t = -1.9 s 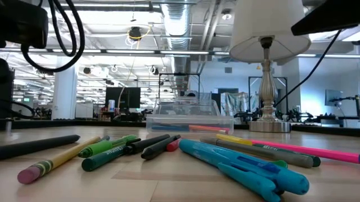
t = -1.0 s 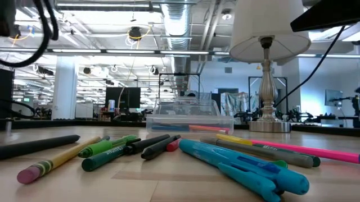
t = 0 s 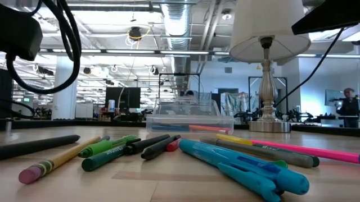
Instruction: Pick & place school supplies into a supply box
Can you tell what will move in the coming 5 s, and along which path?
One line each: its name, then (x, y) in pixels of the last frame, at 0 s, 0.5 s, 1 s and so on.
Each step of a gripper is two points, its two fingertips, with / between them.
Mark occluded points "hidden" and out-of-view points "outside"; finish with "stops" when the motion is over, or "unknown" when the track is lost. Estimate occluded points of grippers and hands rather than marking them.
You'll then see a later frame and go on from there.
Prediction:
red pen: hidden hidden hidden hidden hidden hidden (23, 129) (85, 117) (146, 104) (178, 100) (177, 125)
robot's left gripper: outside outside outside outside outside outside outside (96, 106)/(95, 107) (150, 102)/(150, 103) (179, 99)/(180, 99) (176, 100)/(178, 102)
robot's right gripper: (293, 29)/(294, 31) (295, 32)/(295, 34) (296, 35)/(296, 36) (297, 36)/(297, 37) (297, 38)/(297, 39) (297, 38)/(297, 39) (297, 38)/(297, 39) (294, 39)/(294, 40) (292, 41)/(292, 42) stops

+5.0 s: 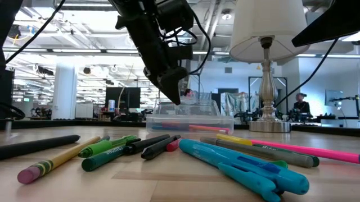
robot's left gripper: (176, 100)/(178, 102) (167, 76)/(168, 79) (119, 23)/(119, 26) (69, 13)/(64, 15) (59, 25)/(52, 27) (59, 27)/(52, 30) stops
robot's right gripper: (293, 43)/(294, 44) (294, 44)/(294, 45) (272, 55)/(275, 56) (235, 57)/(239, 59) (223, 74)/(227, 78) (242, 106)/(245, 108) (258, 124)/(260, 124) (262, 134)/(264, 134) (274, 155)/(276, 154) (301, 160)/(302, 159) (312, 159)/(312, 159)

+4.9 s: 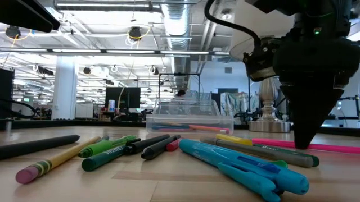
pink pencil with blue eraser: (310, 146) (310, 146) (312, 141) (285, 101) (217, 87) (199, 92) (196, 100) (193, 118) (190, 127) stops
robot's left gripper: (59, 28)/(52, 30) (59, 28)/(52, 30) (59, 28)/(52, 31) (58, 29)/(51, 32) (58, 30)/(51, 33) (58, 30)/(52, 33) (58, 30)/(52, 34) (58, 30)/(52, 34) (58, 30)/(52, 34) (57, 32)/(51, 34) (62, 39)/(58, 43)
robot's right gripper: (313, 159)/(313, 159) (306, 157)/(305, 157) (302, 143)/(302, 143) (263, 95)/(263, 95) (201, 83)/(201, 83) (184, 84)/(184, 84) (185, 101)/(185, 101) (187, 106)/(188, 106) (180, 98)/(184, 96) (177, 52)/(180, 51) (223, 44)/(223, 45)

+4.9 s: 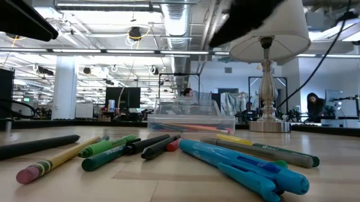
robot's left gripper: (58, 37)/(53, 39) (84, 55)/(83, 59) (90, 79)/(88, 84) (69, 110)/(61, 112) (43, 120)/(30, 121) (68, 102)/(58, 100) (77, 91)/(71, 88) (63, 94)/(56, 92) (62, 94)/(60, 94) (56, 110)/(61, 111) (64, 126)/(69, 127)
robot's right gripper: (210, 45)/(211, 46) (267, 27)/(263, 30) (273, 33)/(268, 36) (282, 29)/(276, 33) (283, 29)/(276, 33) (278, 32)/(272, 34) (271, 35)/(266, 36) (268, 37)/(263, 38) (263, 41)/(258, 42) (264, 41)/(258, 42) (266, 43)/(260, 44)

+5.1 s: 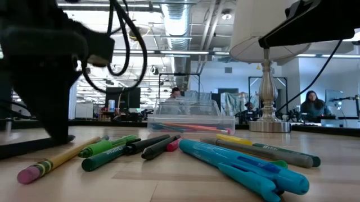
robot's left gripper: (58, 138)/(62, 142) (39, 147)/(39, 153) (7, 151)/outside outside outside (1, 149)/outside outside (1, 152)/outside (5, 150)/outside (11, 152)/(5, 154) (10, 158)/(4, 161)
robot's right gripper: (266, 43)/(260, 44) (266, 43)/(260, 44) (267, 43)/(260, 44) (267, 43)/(260, 44) (267, 43)/(260, 45) (267, 43)/(261, 45) (270, 44)/(263, 46) (256, 52)/(251, 53) stops

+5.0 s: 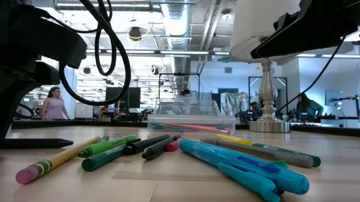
black stylus pen: (28, 144) (28, 144) (29, 144) (74, 110) (116, 90) (154, 91) (184, 94) (181, 103) (181, 117) (181, 127) (181, 127)
robot's left gripper: (10, 158)/(4, 161) (11, 158)/(5, 161) (11, 155)/(8, 157) (48, 104)/(47, 105) (130, 95)/(130, 96) (184, 88)/(184, 88) (185, 92)/(185, 92) (181, 102)/(182, 102) (177, 91)/(180, 92) (148, 14)/(147, 12) (77, 29)/(70, 26)
robot's right gripper: (258, 54)/(252, 56) (258, 55)/(252, 56) (258, 55)/(252, 57) (258, 56)/(253, 58) (259, 58)/(253, 59) (261, 63)/(255, 63) (261, 64)/(255, 64) (262, 65)/(256, 65) (262, 65)/(256, 65) (267, 64)/(261, 69) (258, 50)/(256, 62)

